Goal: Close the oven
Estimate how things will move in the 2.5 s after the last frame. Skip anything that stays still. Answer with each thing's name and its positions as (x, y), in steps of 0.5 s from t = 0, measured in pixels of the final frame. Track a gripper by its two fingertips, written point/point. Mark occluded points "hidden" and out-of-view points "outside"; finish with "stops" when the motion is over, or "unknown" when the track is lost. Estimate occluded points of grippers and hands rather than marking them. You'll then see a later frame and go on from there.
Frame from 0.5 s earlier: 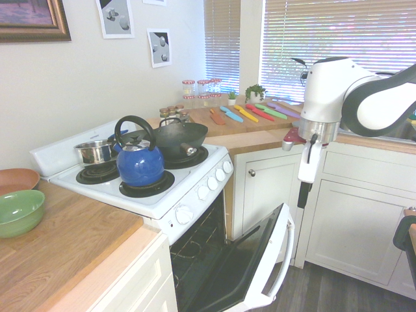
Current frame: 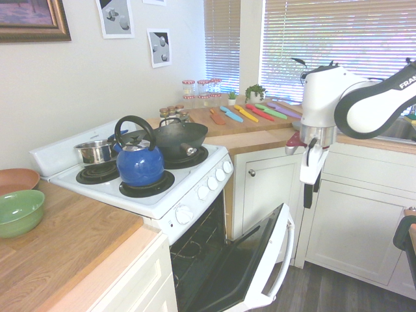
white oven door: (242, 268) (242, 268) (242, 268) (242, 268) (239, 267) (217, 265)
robot gripper: (307, 208)/(316, 192) (299, 239)/(305, 221) (294, 251)/(299, 234) (295, 266)/(300, 248) (274, 270)/(280, 252) (237, 252)/(248, 235)

